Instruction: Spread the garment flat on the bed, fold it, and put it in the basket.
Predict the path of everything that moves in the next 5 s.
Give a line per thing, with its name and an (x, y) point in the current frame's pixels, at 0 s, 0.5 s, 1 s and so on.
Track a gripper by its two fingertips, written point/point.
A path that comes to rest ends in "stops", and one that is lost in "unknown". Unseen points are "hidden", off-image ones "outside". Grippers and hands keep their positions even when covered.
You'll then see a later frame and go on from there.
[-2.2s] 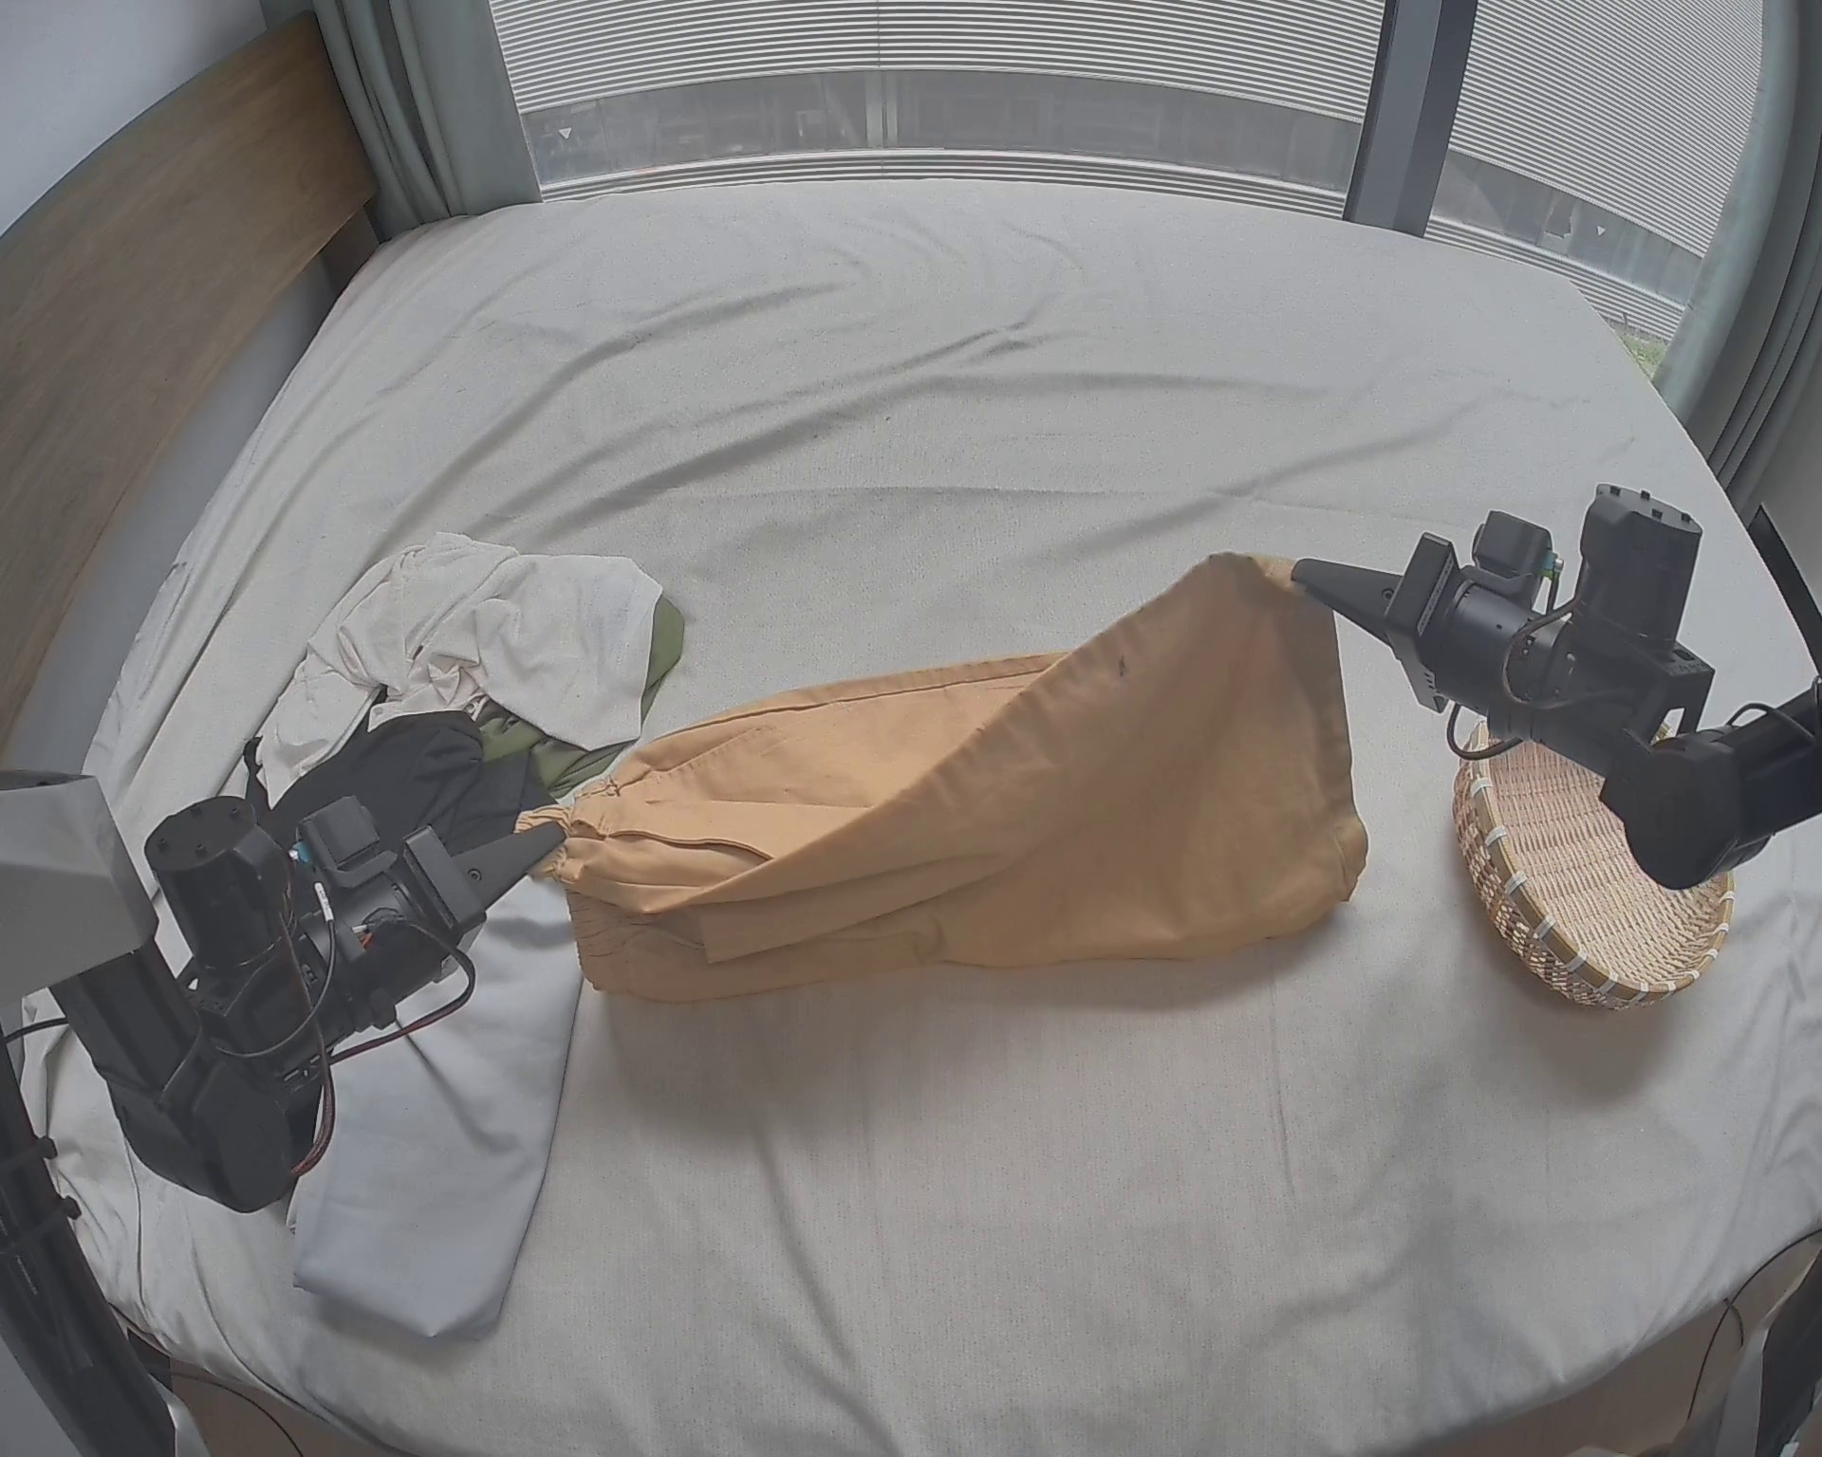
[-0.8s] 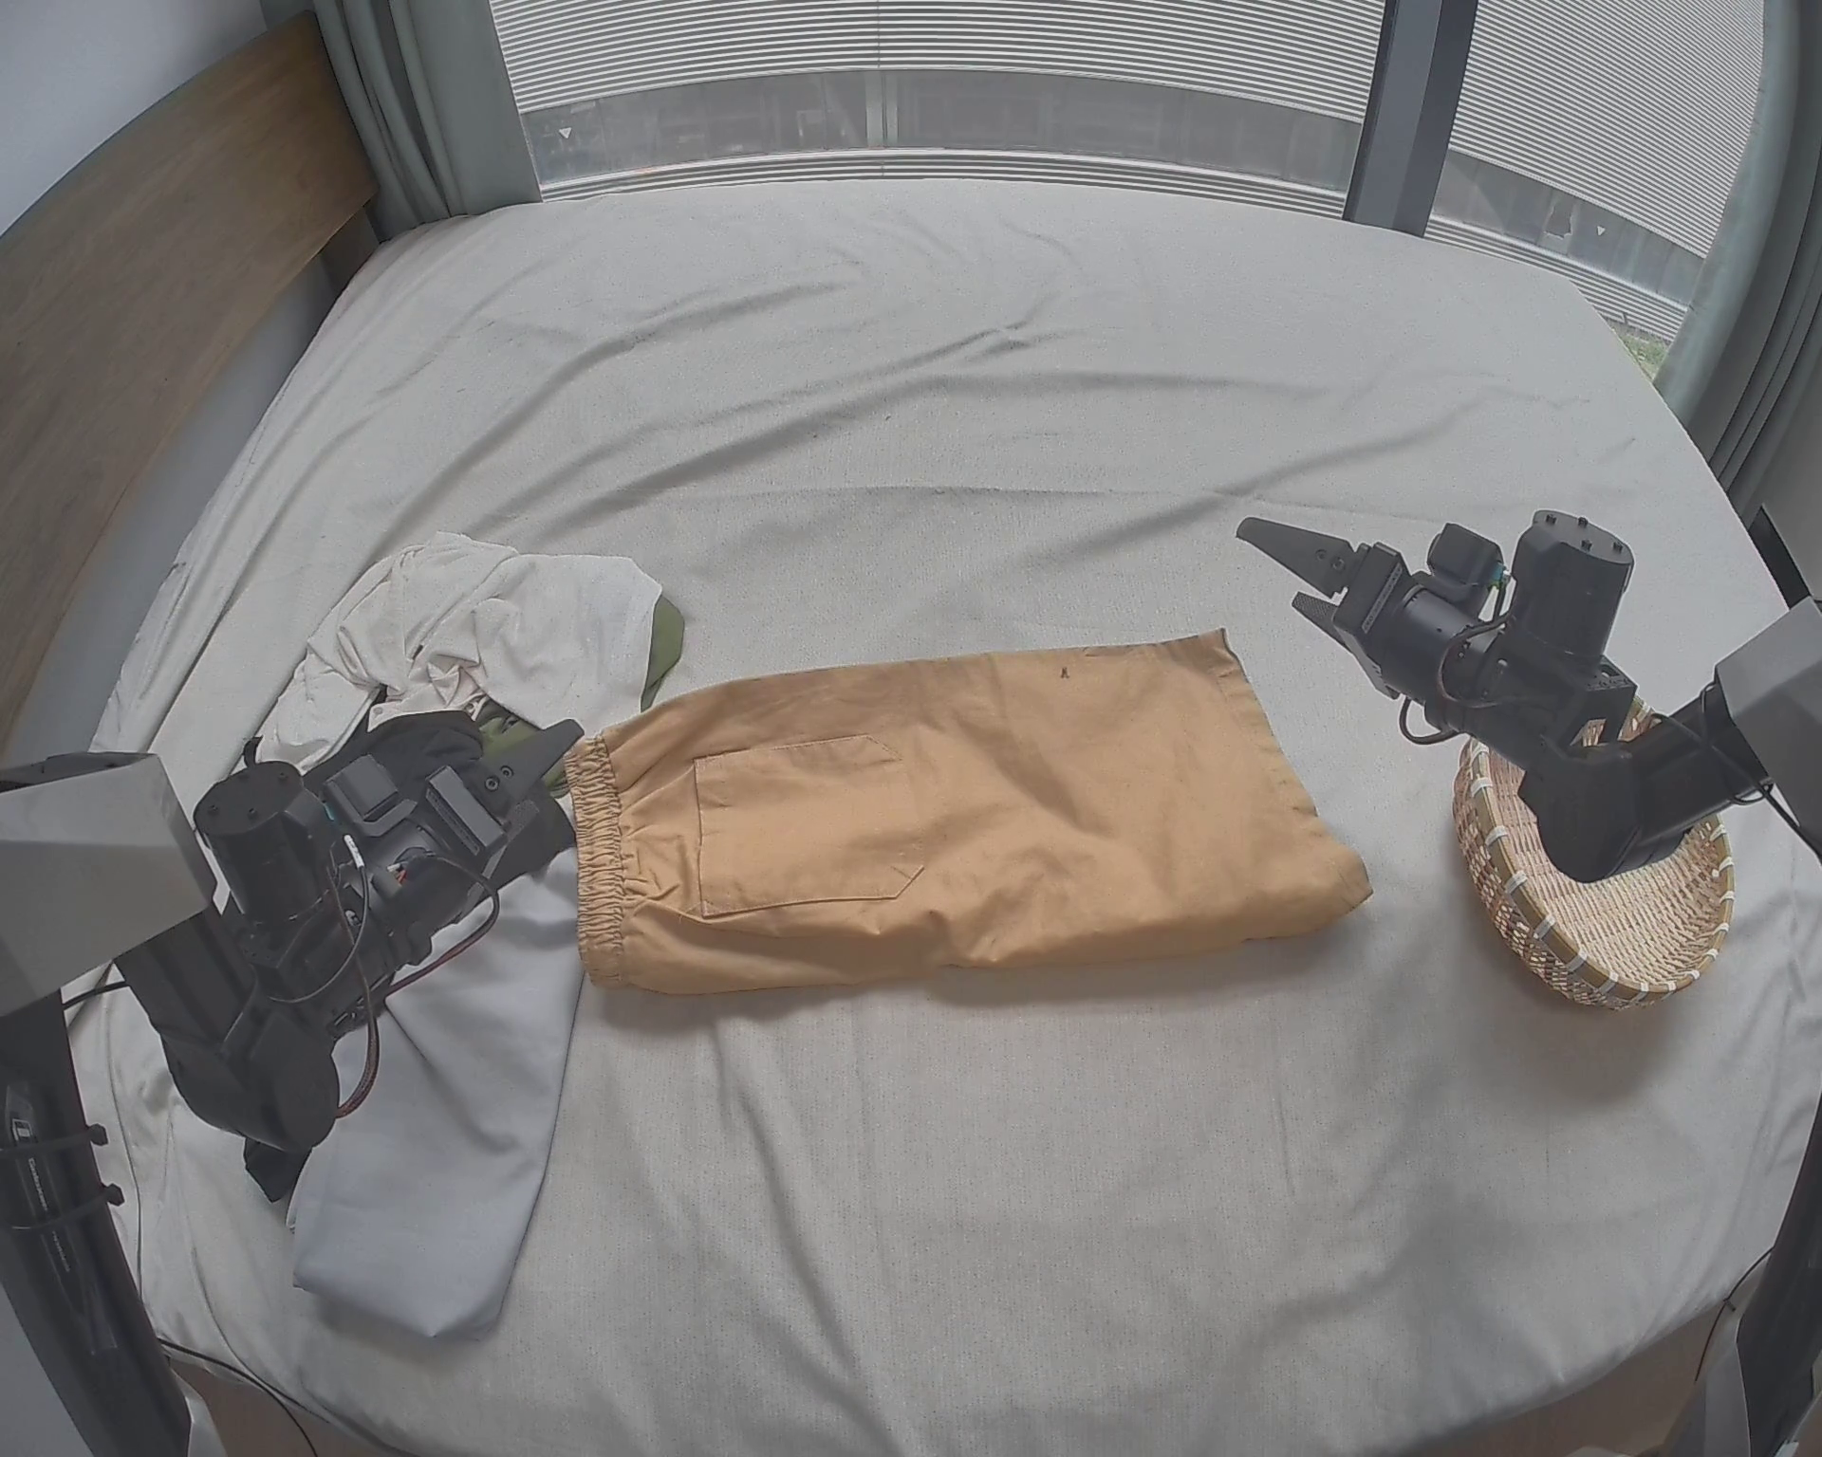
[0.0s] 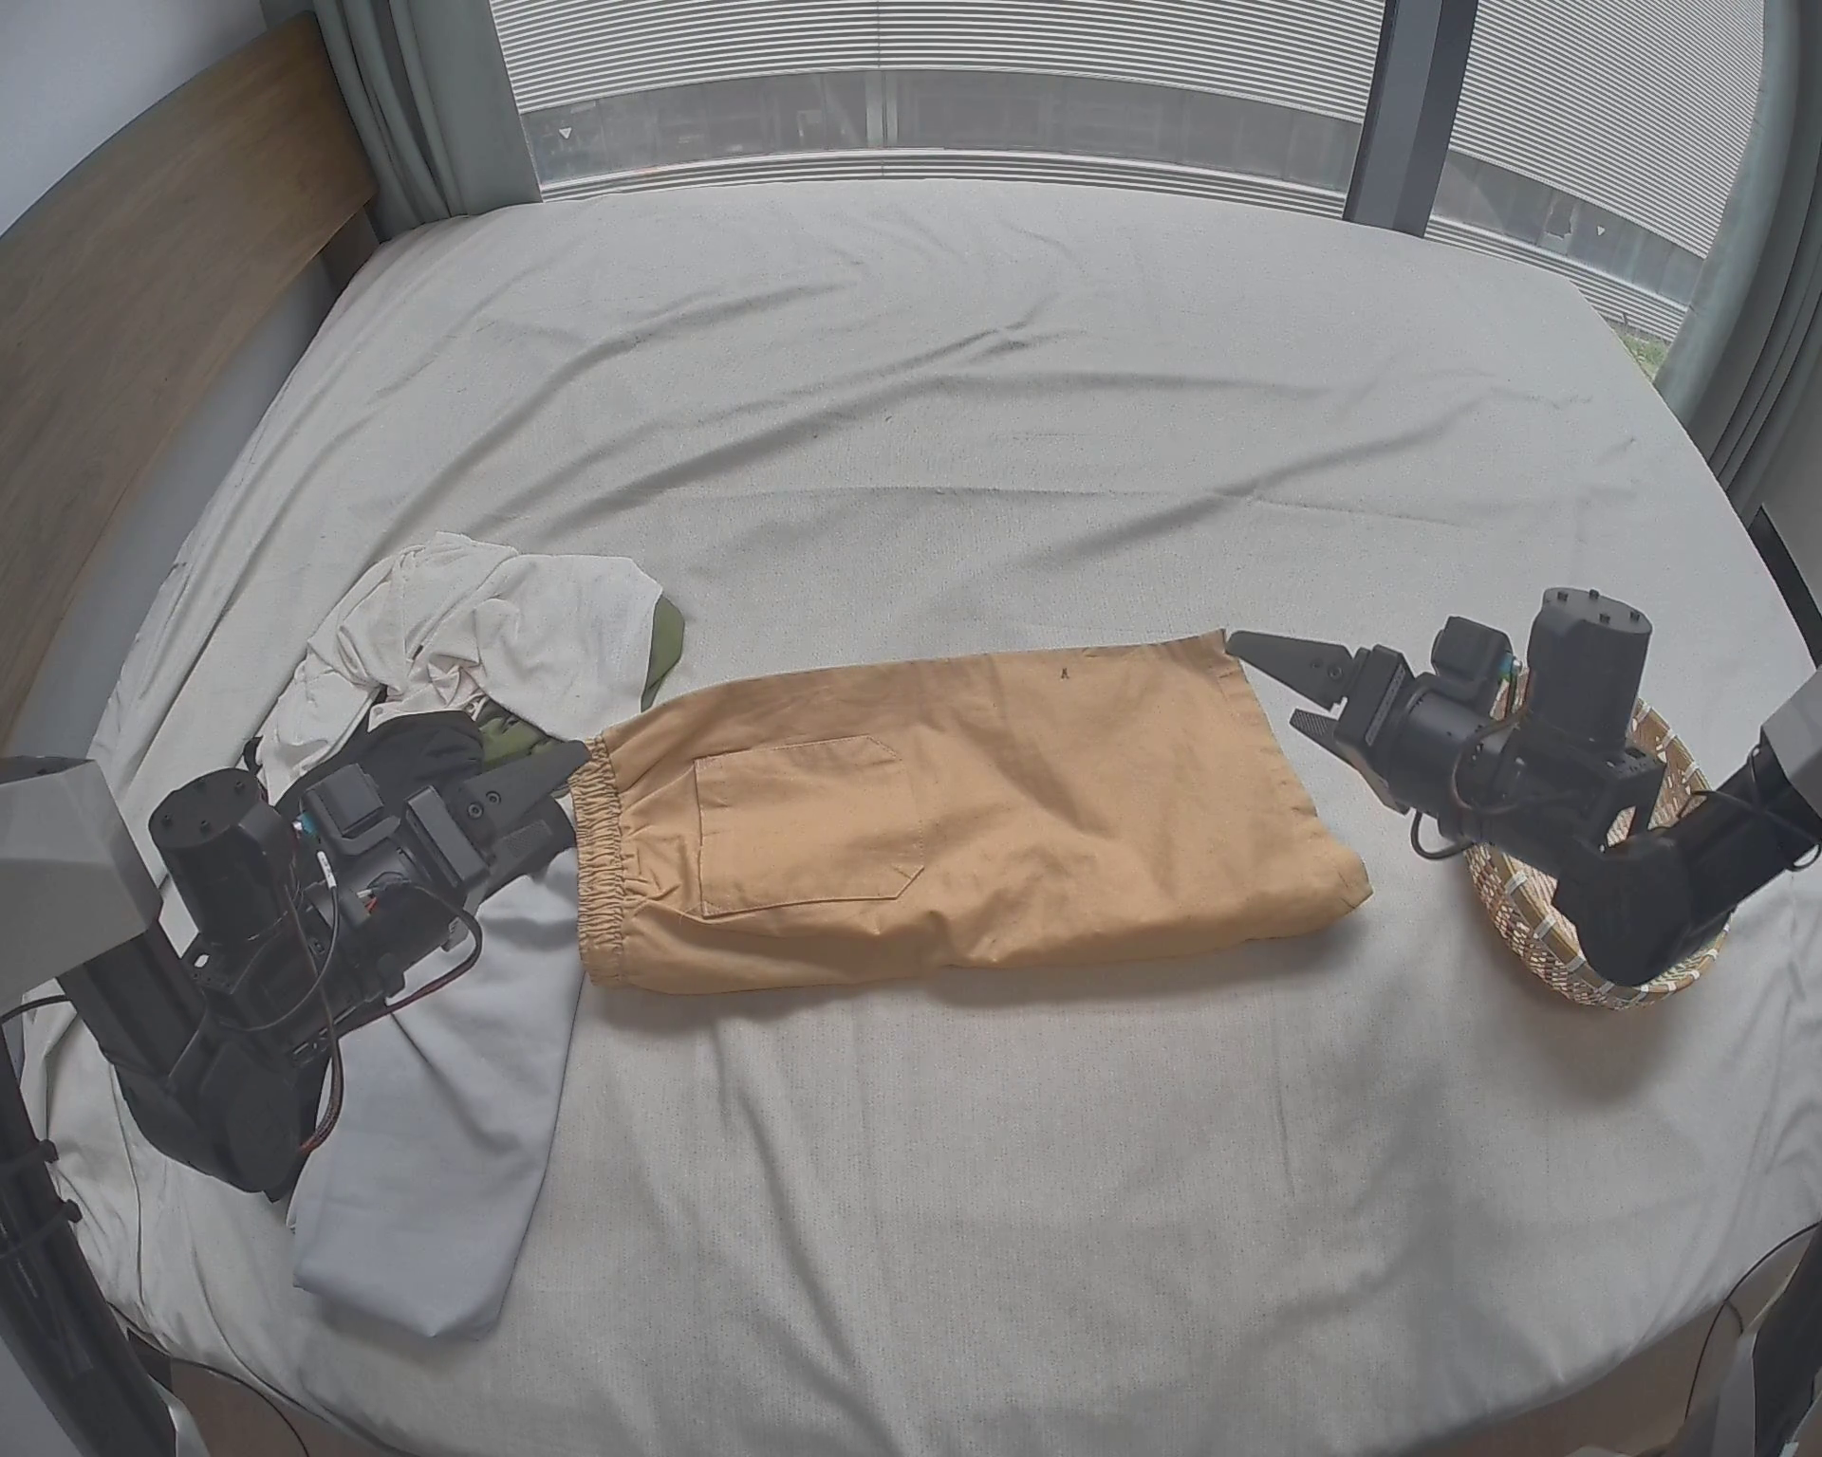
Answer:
tan shorts: (962, 817) (962, 817) (962, 817) (962, 817) (963, 817) (965, 820) (1002, 874) (1039, 929) (1065, 968) (1076, 983) (1081, 993)
robot's left gripper: (545, 829)/(583, 759) (568, 867)/(616, 817) (580, 883)/(630, 835) (579, 883)/(630, 836) (579, 887)/(630, 839) (580, 892)/(631, 843) (584, 901)/(635, 851) (600, 928)/(654, 879) (621, 967)/(685, 929) (646, 996)/(714, 959) (651, 1010)/(720, 972)
robot's right gripper: (1239, 651)/(1302, 722) (1258, 783)/(1323, 848) (1243, 858)/(1310, 919) (1215, 880)/(1282, 936) (1191, 826)/(1251, 883) (1195, 882)/(1199, 886) (1226, 947)/(1231, 950) (1299, 1035)/(1305, 1037) (1319, 1083)/(1324, 1085) (1296, 1091)/(1361, 1108) (1361, 1005)/(1435, 1030)

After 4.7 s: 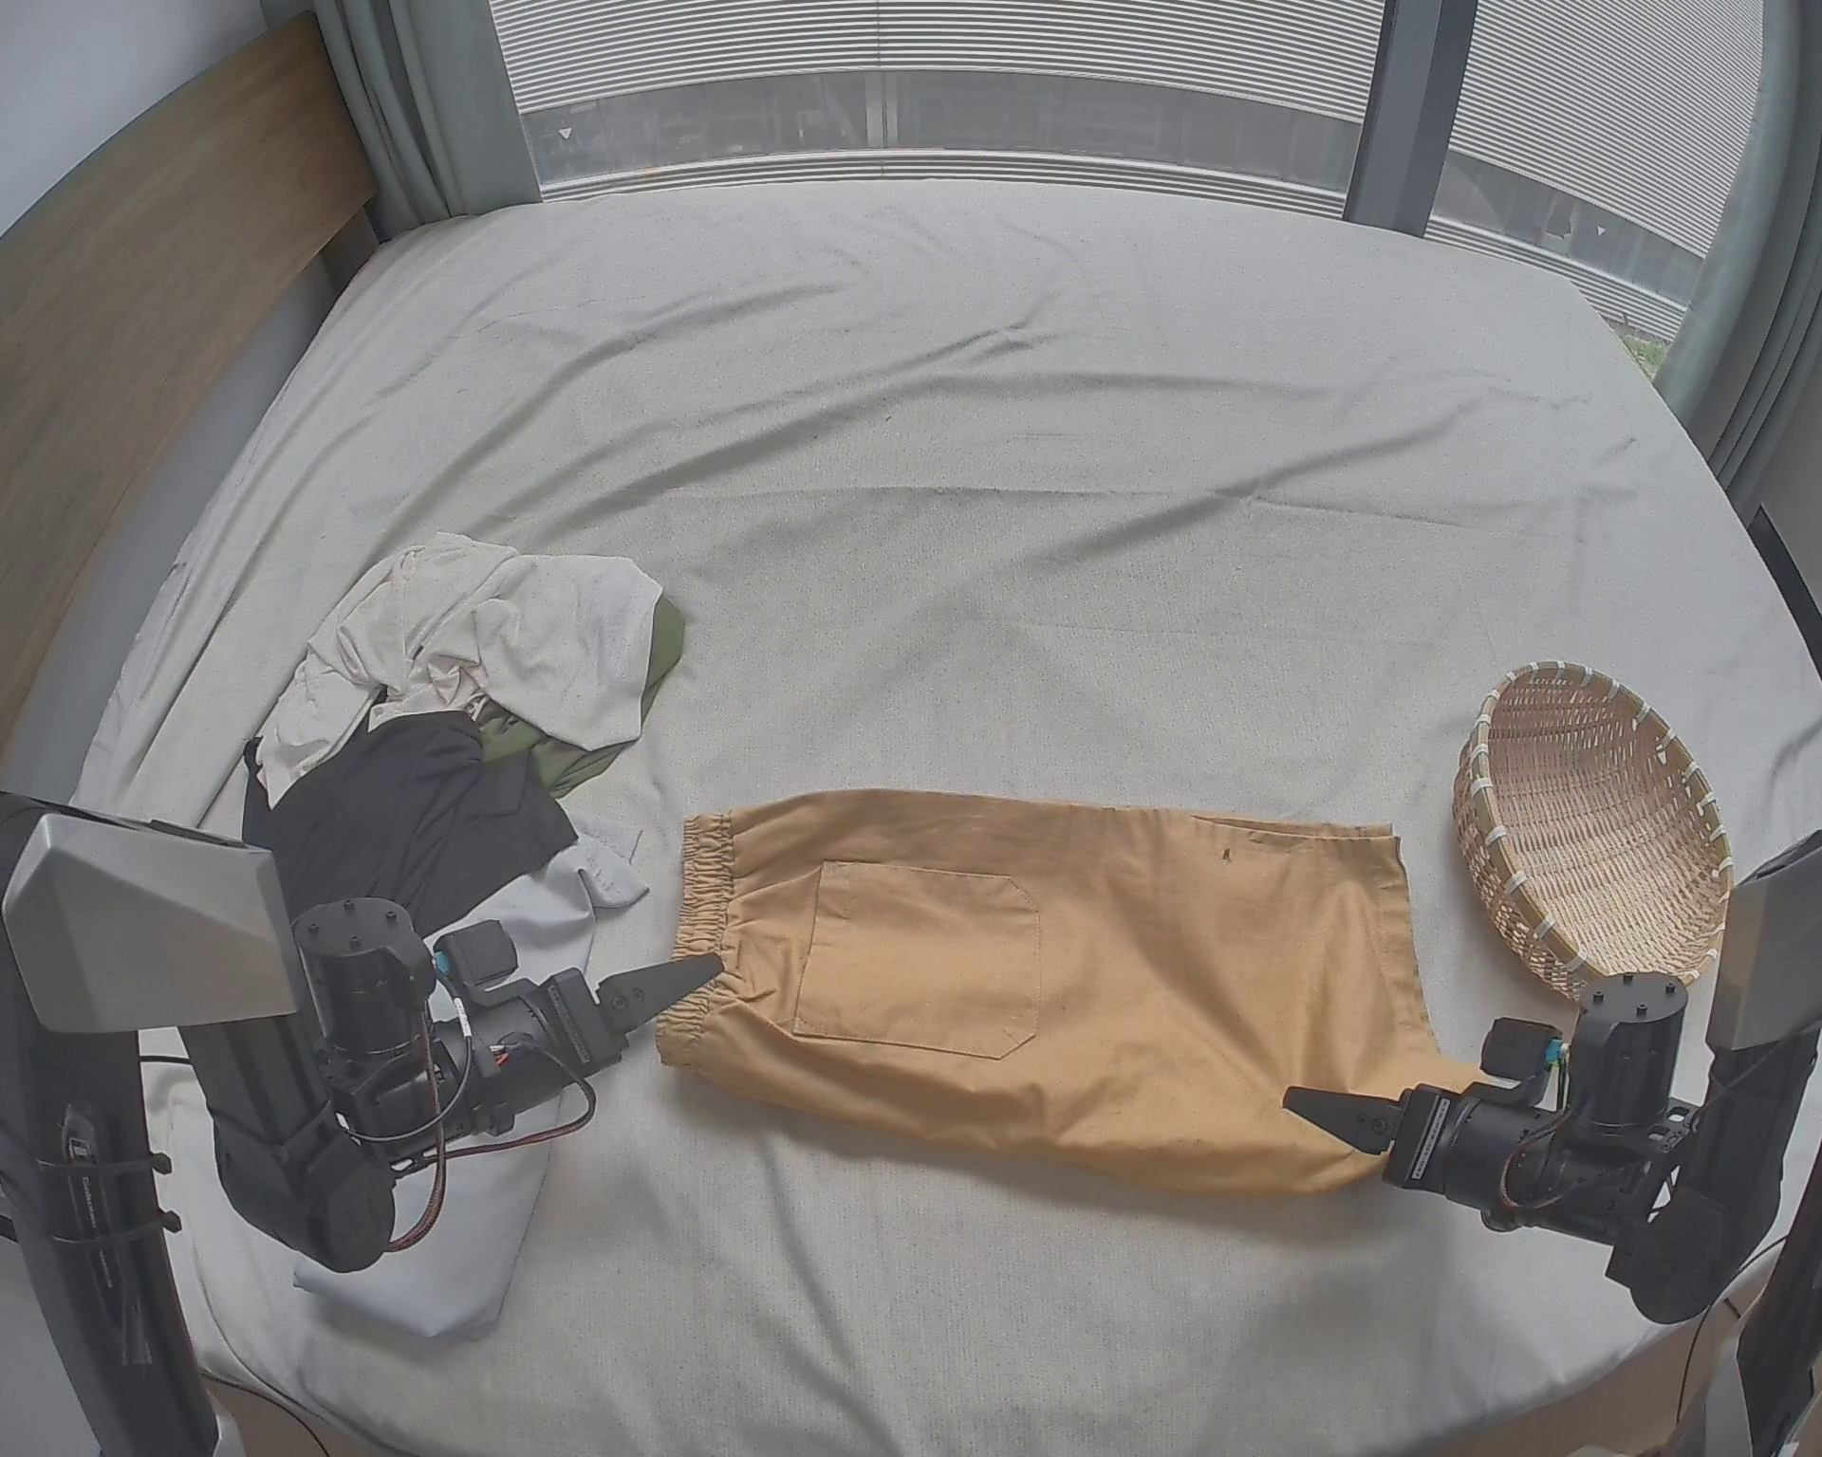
tan shorts: (1079, 987) (1082, 996) (1082, 996) (1082, 996) (1082, 996) (1061, 1005) (990, 1032) (919, 1052) (908, 1056) (935, 1054) (968, 1054)
robot's left gripper: (648, 1003)/(716, 966) (656, 1014)/(726, 977) (669, 1005)/(740, 969) (691, 1015)/(763, 981) (713, 1006)/(761, 985) (703, 1014)/(714, 1008) (603, 1061)/(614, 1055) (516, 1064)/(525, 1059) (519, 1043)/(528, 1038) (592, 1003)/(602, 1000) (693, 979)/(704, 978)
robot's right gripper: (1297, 1086)/(1377, 1105) (1436, 941)/(1502, 975) (1480, 780)/(1539, 828) (1359, 735)/(1422, 776) (1345, 747)/(1410, 787) (1326, 784)/(1394, 819) (1312, 810)/(1382, 843) (1296, 817)/(1367, 846) (1288, 830)/(1360, 858) stops

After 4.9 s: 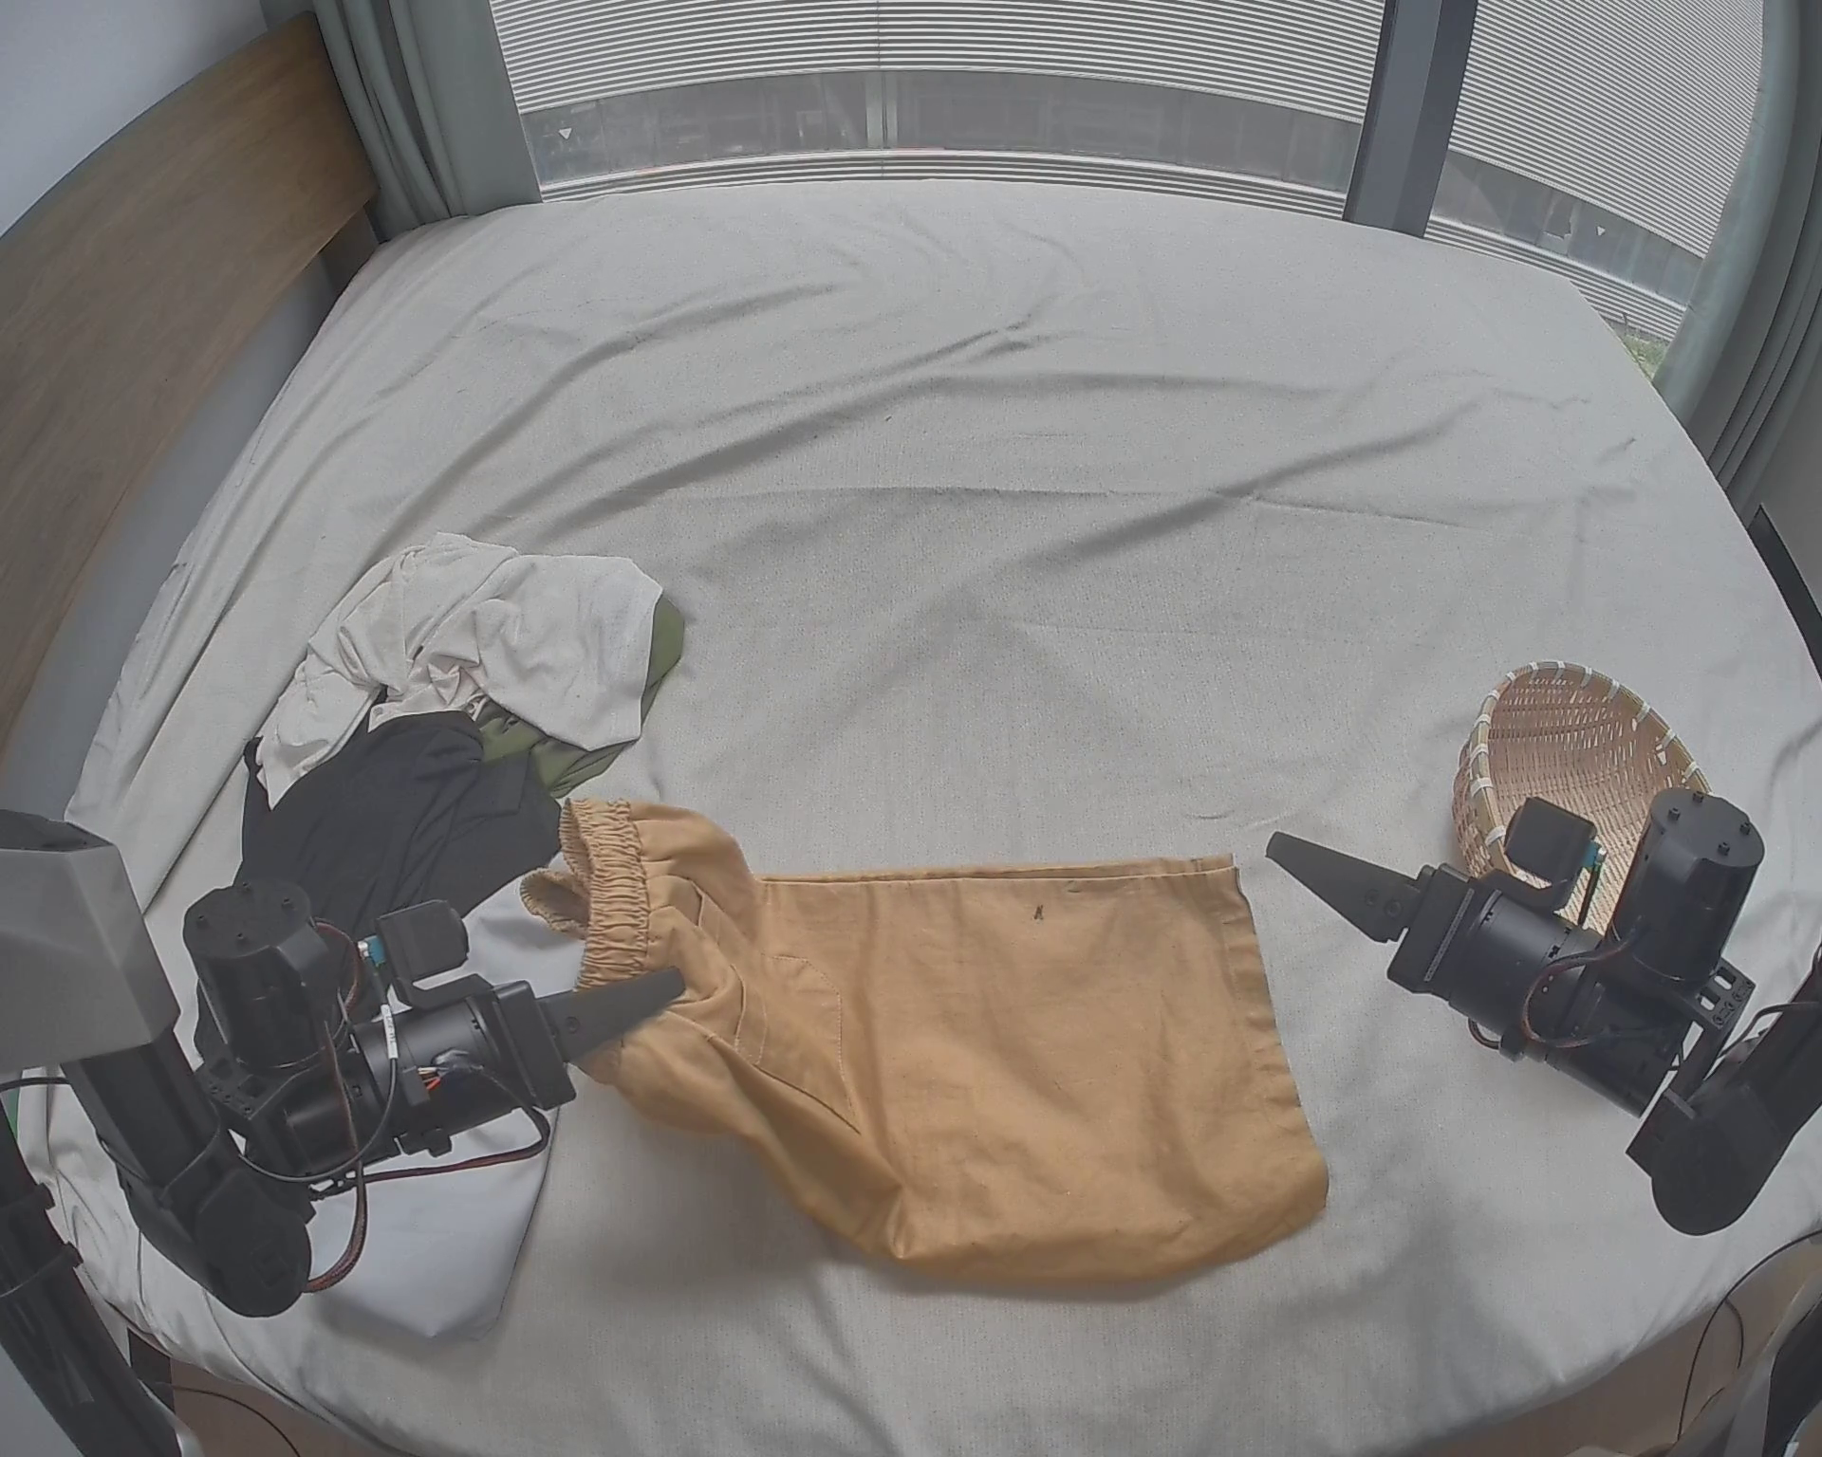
tan shorts: (962, 1053) (994, 1056) (1011, 1056) (1027, 1056) (1049, 1049) (1069, 1052) (1088, 1059) (1095, 1063) (1103, 1068) stops
robot's left gripper: (674, 977)/(685, 977) (757, 1011)/(769, 1011) (804, 1024)/(816, 1025) (851, 1033)/(864, 1035) (938, 1022)/(951, 1025) (1040, 1009)/(1054, 1011) (1085, 1038)/(1099, 1041) (1089, 1040)/(1103, 1042) (1060, 1024)/(1153, 1037) (949, 998)/(1042, 1008) (793, 968)/(880, 980)

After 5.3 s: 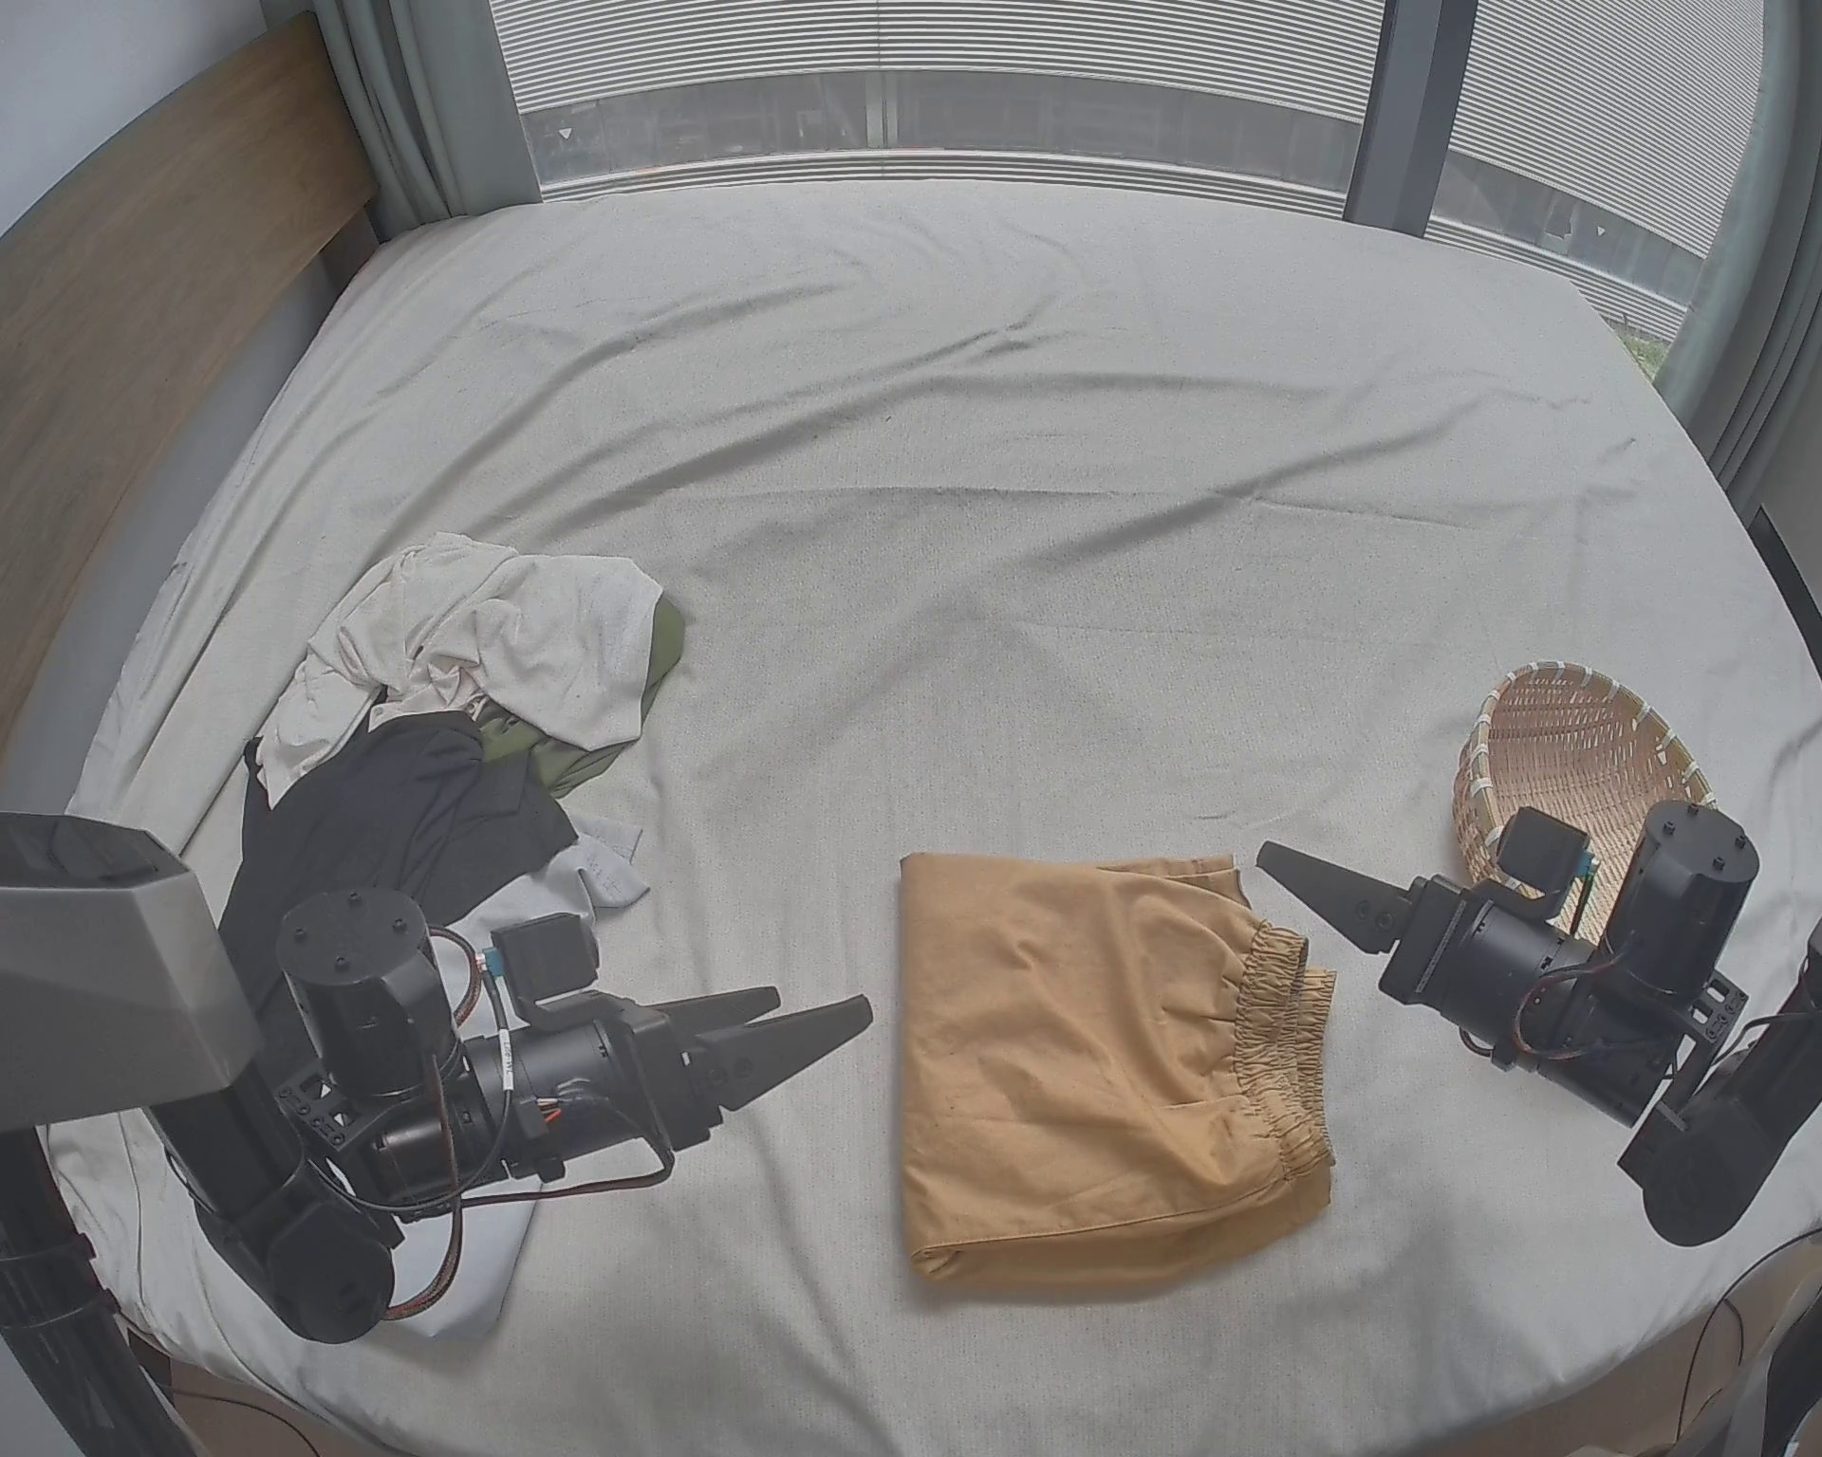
tan shorts: (1110, 1073) (1110, 1073) (1110, 1073) (1110, 1073) (1110, 1073) (1110, 1073) (1110, 1073) (1110, 1073) (1104, 1073) (1099, 1059) (1162, 993)
robot's left gripper: (772, 995)/(860, 1013) (775, 1005)/(865, 1024) (788, 1023)/(879, 1044) (795, 1040)/(888, 1066) (797, 1051)/(891, 1078) (797, 1052)/(891, 1079) (797, 1052)/(891, 1079) (797, 1052)/(890, 1078) (796, 1050)/(889, 1076) (774, 1043)/(873, 1100) (735, 1040)/(835, 1115)
robot's right gripper: (1271, 844)/(1343, 868) (1269, 845)/(1343, 868) (1270, 845)/(1343, 868) (1277, 940)/(1362, 942) (1273, 1037)/(1364, 1030) (1266, 1081)/(1358, 1073) (1249, 1104)/(1342, 1096) (1195, 1123)/(1286, 1121) (1189, 1109)/(1217, 1111) (1189, 1043)/(1207, 1045) (1244, 922)/(1256, 922)

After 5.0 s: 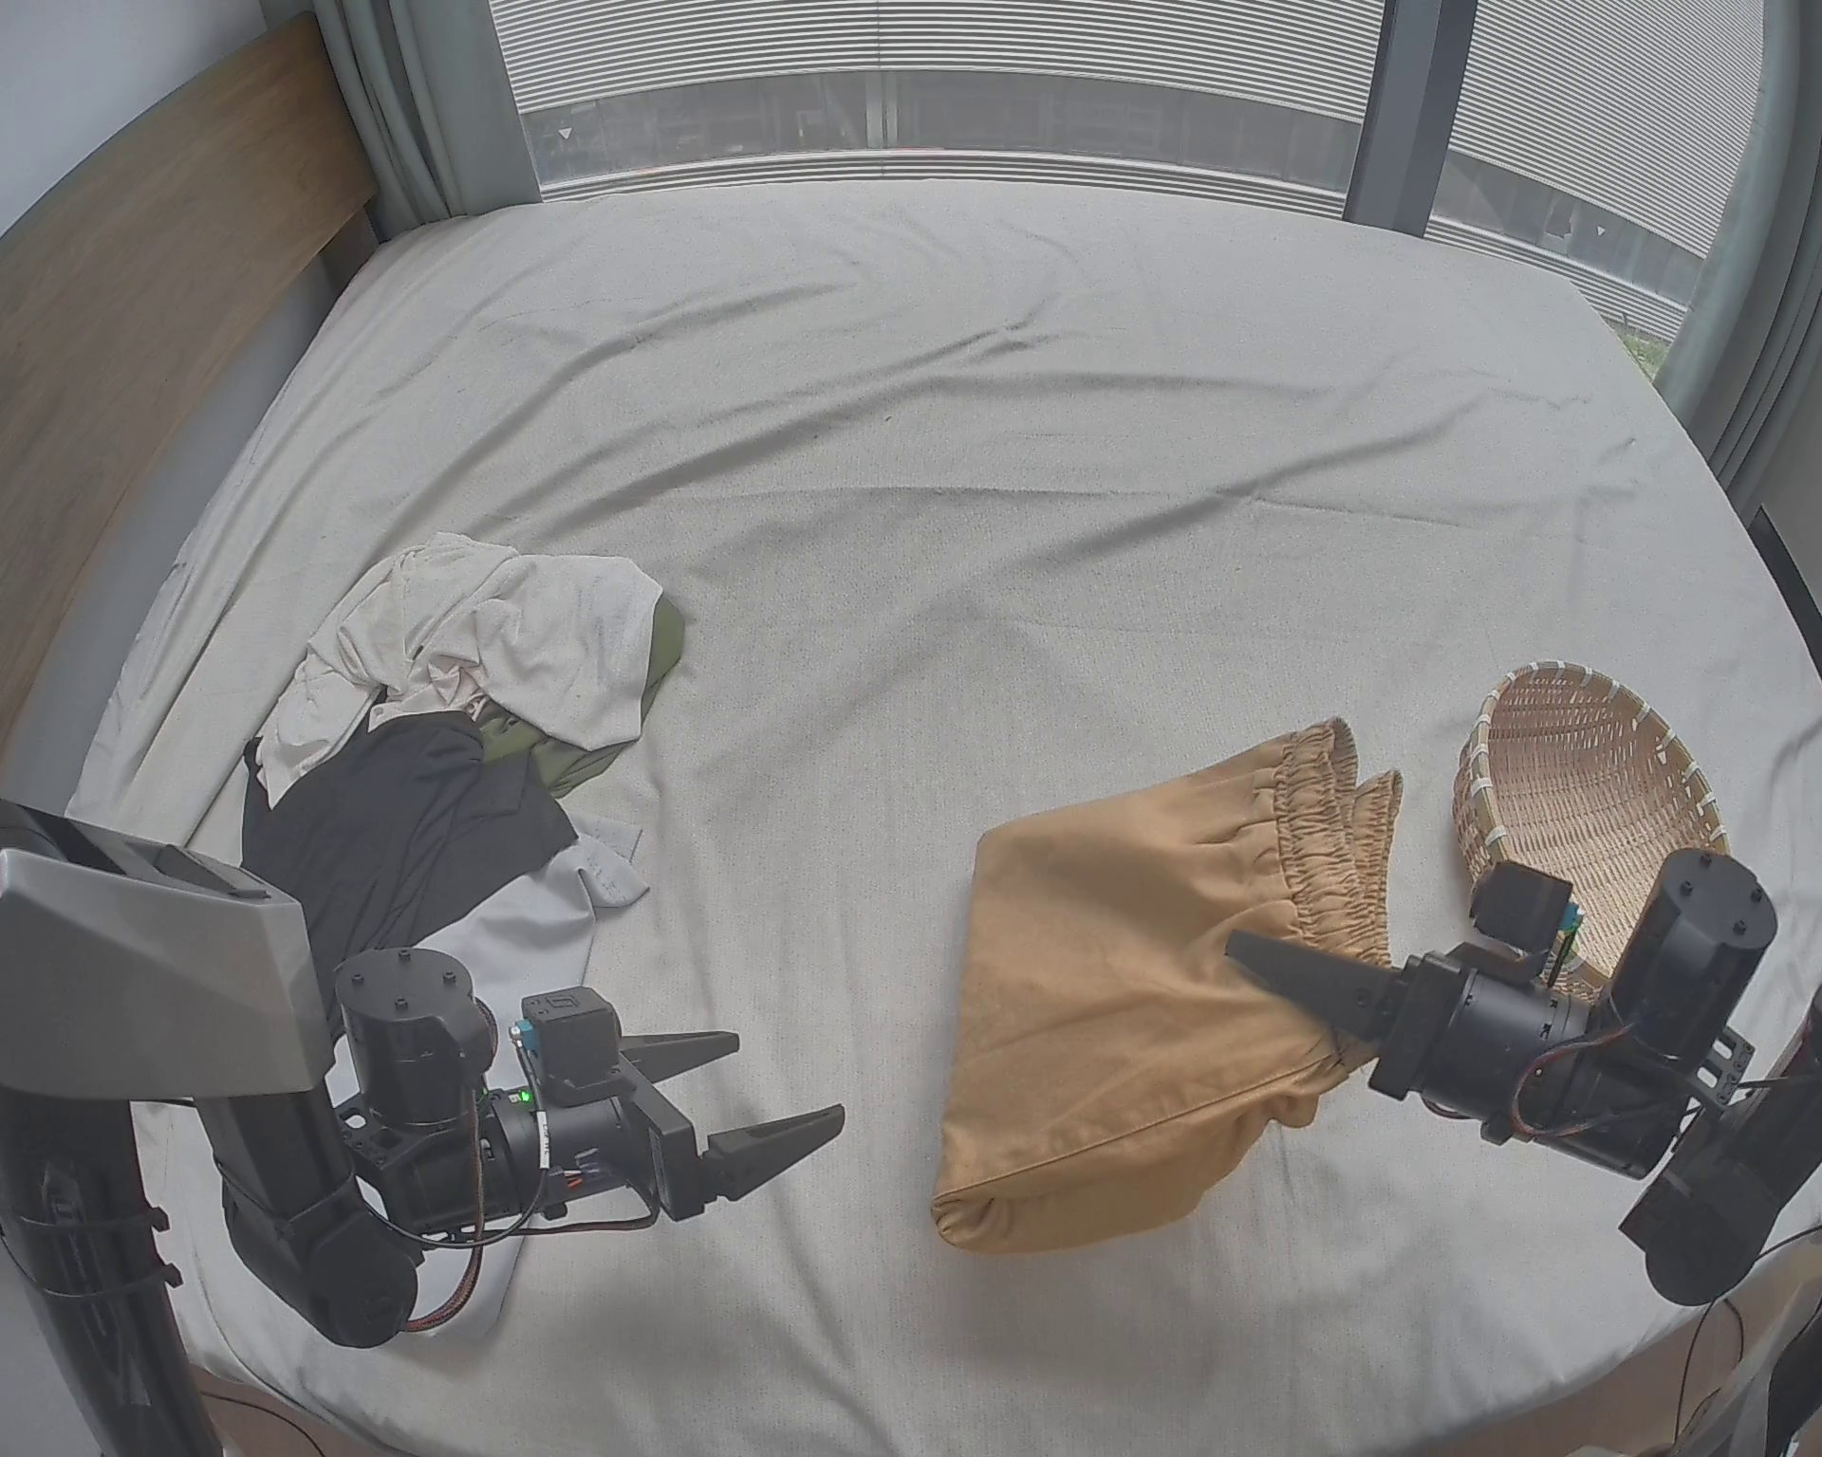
tan shorts: (1162, 993) (1199, 903) (1312, 794) (1413, 735) (1480, 724) (1535, 714) (1557, 721) (1555, 730) (1550, 729) (1542, 744) (1535, 763)
robot's left gripper: (735, 1040)/(835, 1115) (734, 1041)/(834, 1115) (733, 1038)/(833, 1112) (732, 1038)/(832, 1111) (733, 1038)/(833, 1111) (733, 1038)/(833, 1111) (734, 1042)/(834, 1114) (735, 1044)/(834, 1117) (736, 1044)/(835, 1116) (738, 1048)/(837, 1120) (719, 963)/(821, 1032)
robot's right gripper: (1244, 922)/(1256, 922) (1309, 813)/(1314, 814) (1414, 696)/(1421, 702) (1514, 635)/(1523, 644) (1564, 635)/(1574, 644) (1611, 631)/(1623, 640) (1646, 662)/(1660, 671) (1646, 694)/(1662, 703) (1646, 653)/(1709, 685) (1691, 591)/(1751, 625) (1547, 647)/(1606, 655)

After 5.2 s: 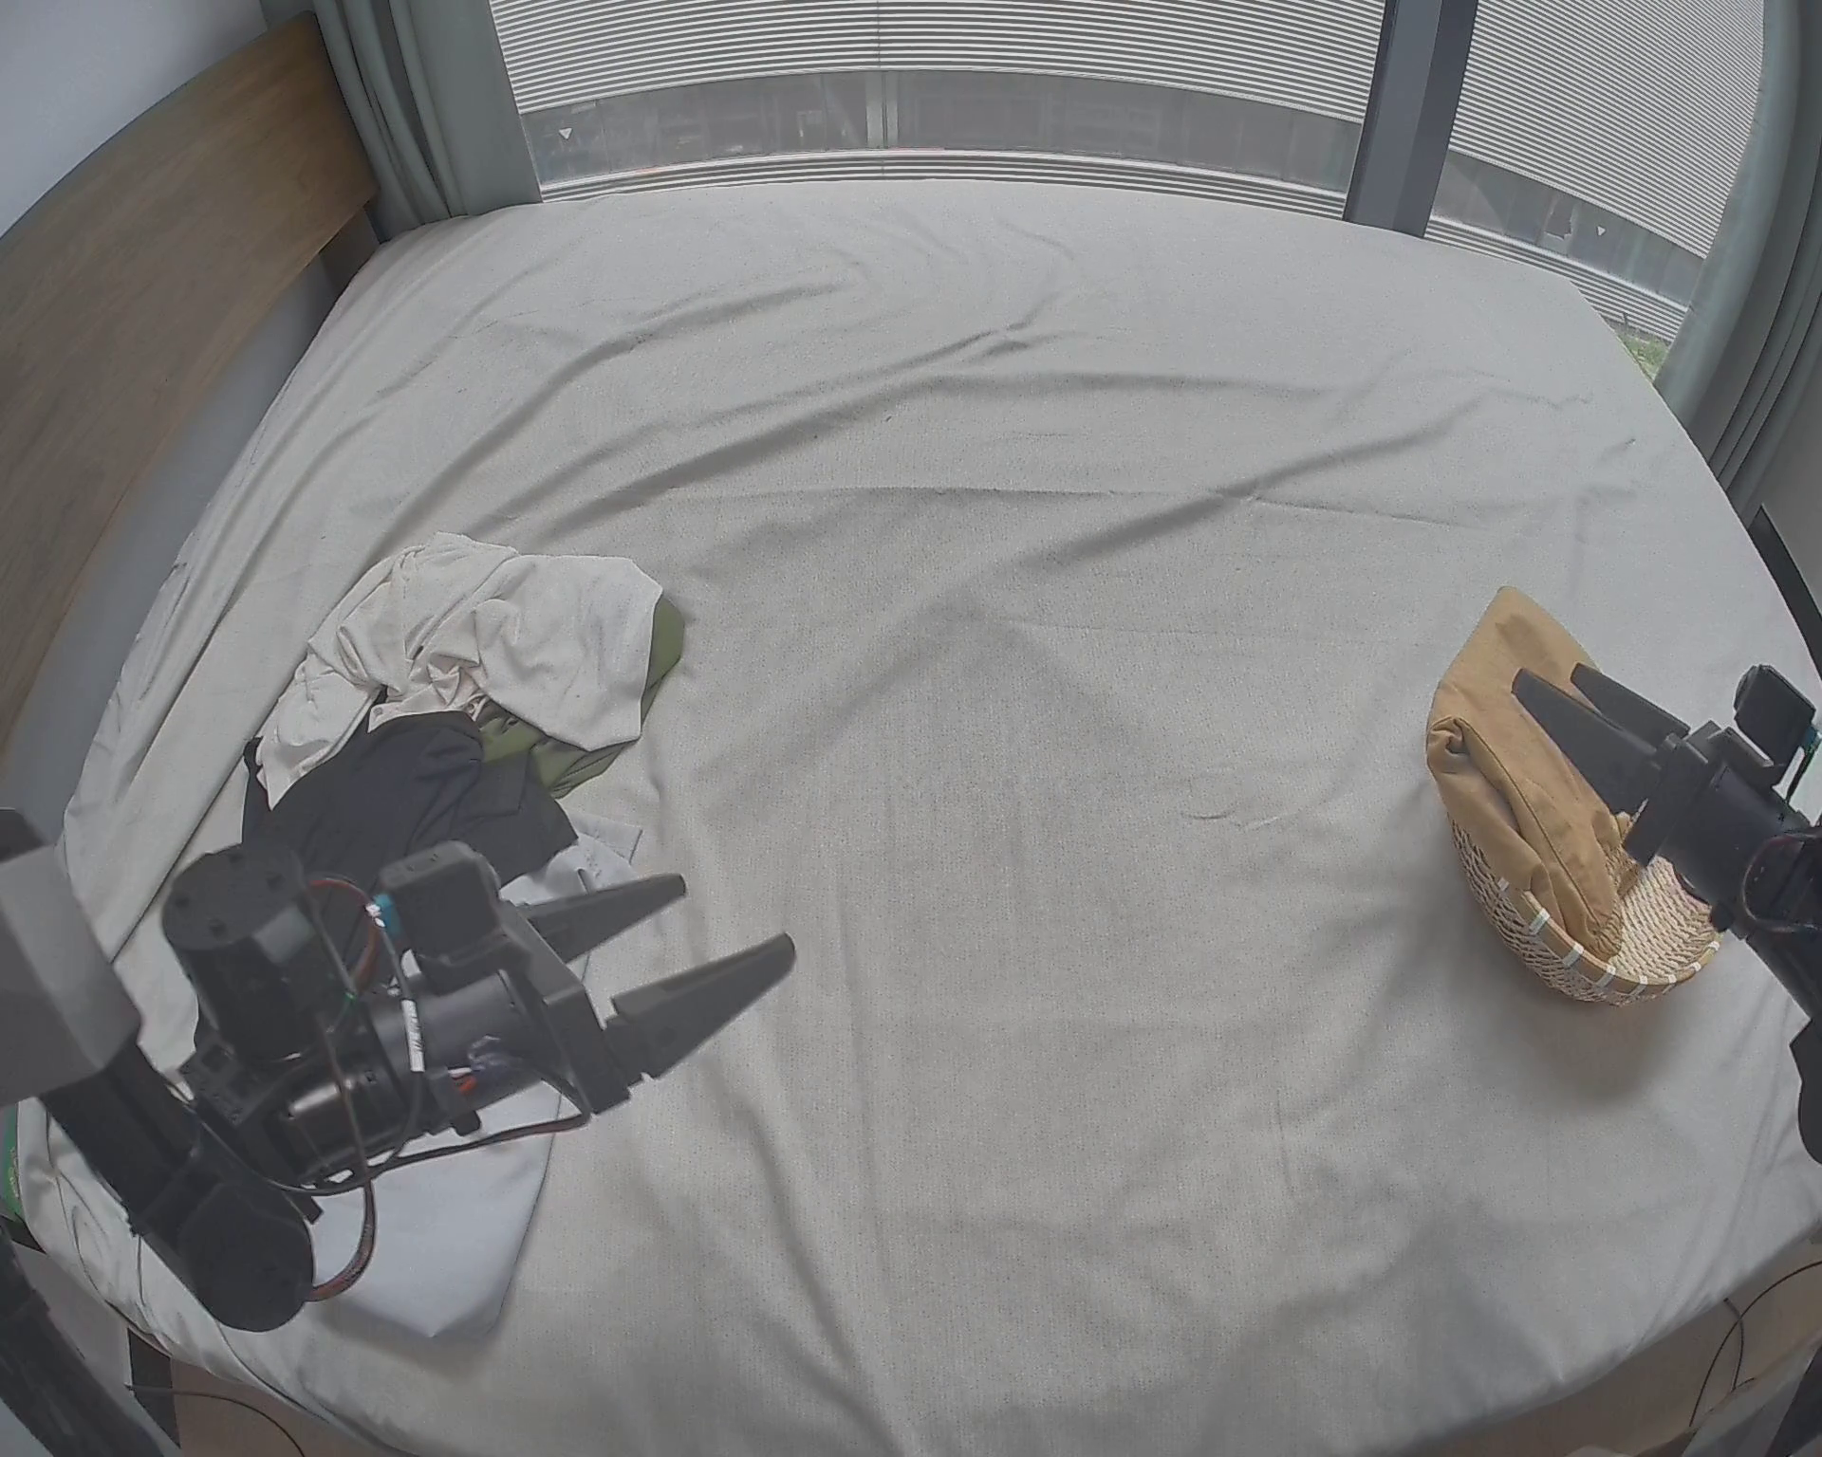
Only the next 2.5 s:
robot's left gripper: (665, 864)/(770, 930) (444, 851)/(538, 915) (284, 1017)/(381, 1081) (188, 1198)/(278, 1288) (125, 1215)/(228, 1310) (73, 1207)/(193, 1278)
robot's right gripper: (1530, 674)/(1584, 666) (1682, 882)/(1697, 824) (1792, 1083)/(1800, 975) (1778, 1251)/(1814, 1117) (1743, 1190)/outside (1719, 1216)/(1813, 1148)

